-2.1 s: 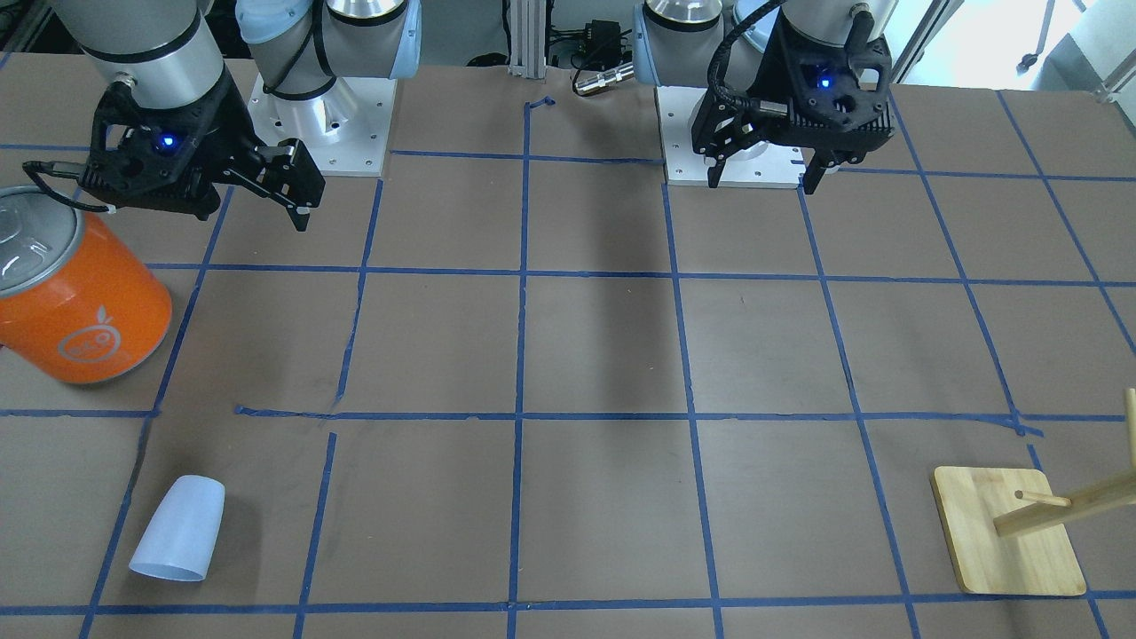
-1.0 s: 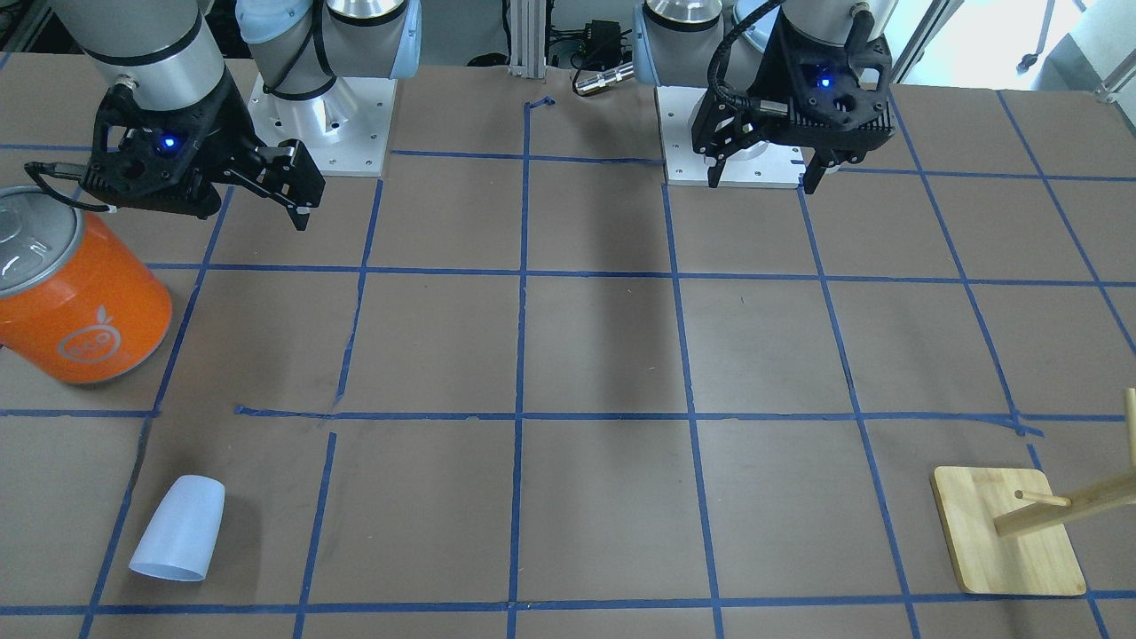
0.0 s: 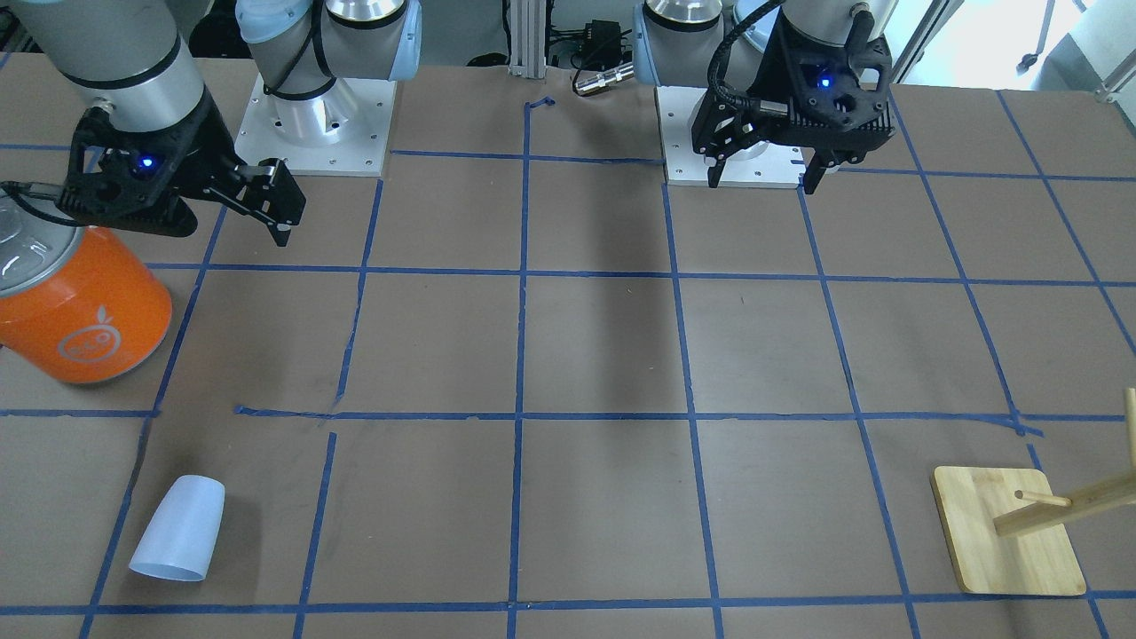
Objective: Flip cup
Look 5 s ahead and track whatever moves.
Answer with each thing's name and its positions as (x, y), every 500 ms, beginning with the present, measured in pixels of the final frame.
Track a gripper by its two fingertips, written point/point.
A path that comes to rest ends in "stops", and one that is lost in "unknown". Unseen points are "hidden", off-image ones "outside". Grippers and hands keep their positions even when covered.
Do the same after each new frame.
light blue cup: (179, 529) (179, 529) (179, 529) (179, 529) (189, 532) (212, 539) (259, 538) (395, 502) (531, 467) (568, 448) (576, 440)
robot's right gripper: (282, 241)/(193, 229) (200, 342)/(110, 330) (200, 480)/(120, 472) (214, 516)/(138, 509) (222, 524)/(150, 517) (213, 530)/(152, 524) (300, 525)/(232, 530) (454, 481)/(401, 513) (529, 443)/(517, 493) (560, 428)/(566, 477) (562, 417)/(568, 464)

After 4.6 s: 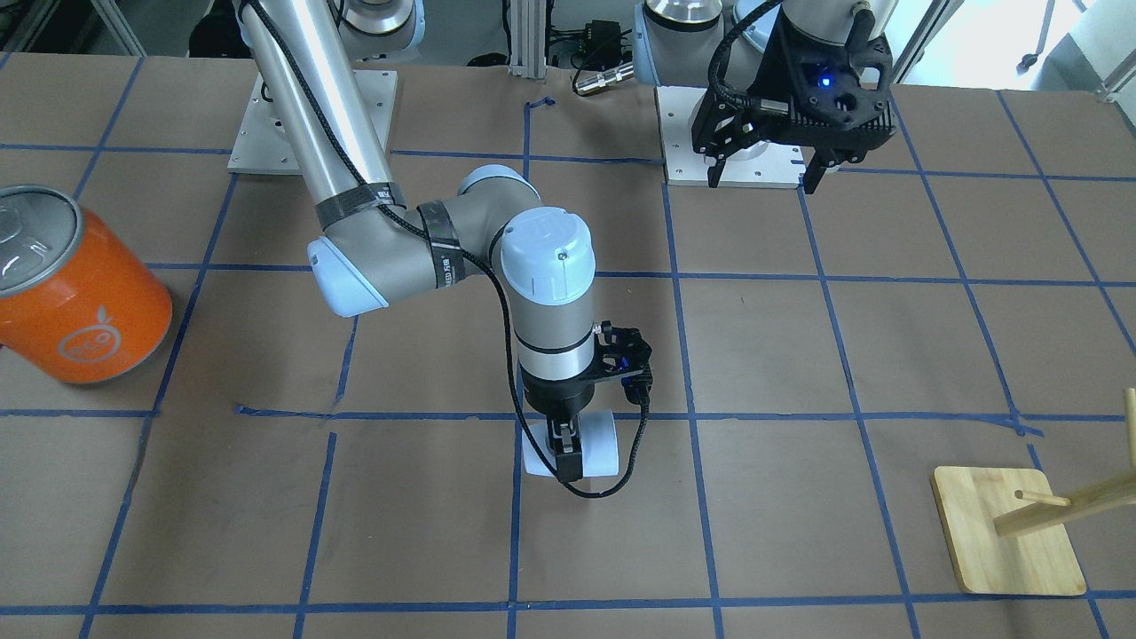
robot's left gripper: (801, 190)/(714, 185) (801, 190)/(714, 185) (801, 190)/(714, 185) (801, 190)/(714, 185) (801, 190)/(714, 185) (801, 190)/(714, 185) (776, 224)/(694, 214) (732, 328)/(670, 311) (672, 395)/(630, 376) (642, 441)/(609, 423) (607, 437)/(584, 422)
robot's right gripper: (561, 427)/(567, 475) (562, 416)/(568, 464) (569, 414)/(576, 461) (574, 406)/(583, 464) (582, 405)/(588, 464) (512, 415)/(470, 476) (357, 394)/(270, 421) (266, 315)/(175, 319) (231, 298)/(134, 294) (237, 265)/(136, 260) (283, 244)/(184, 246)

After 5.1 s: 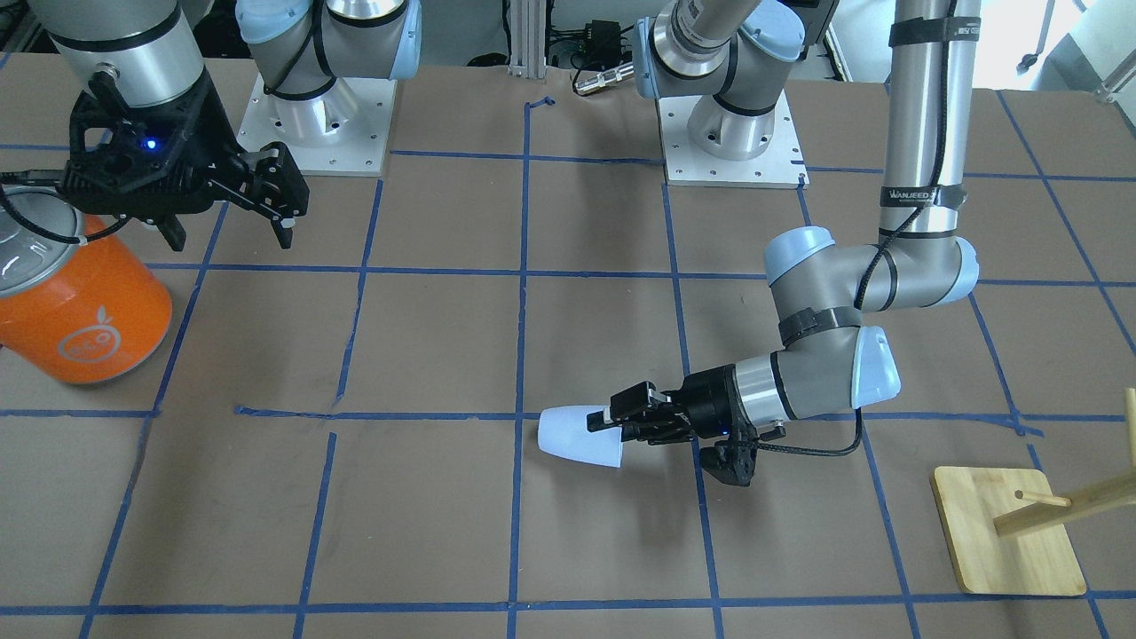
light blue cup: (582, 437) (590, 447) (654, 469) (754, 499) (812, 501) (827, 502) (824, 506) stops
robot's left gripper: (604, 436)/(585, 424) (599, 446)/(596, 444) (626, 474)/(624, 474) (726, 512)/(722, 512) (790, 494)/(785, 494) (788, 503)/(784, 503) (798, 505)/(794, 505) (804, 508)/(800, 508) (829, 500)/(778, 494) (864, 395)/(777, 384) (840, 232)/(753, 216)

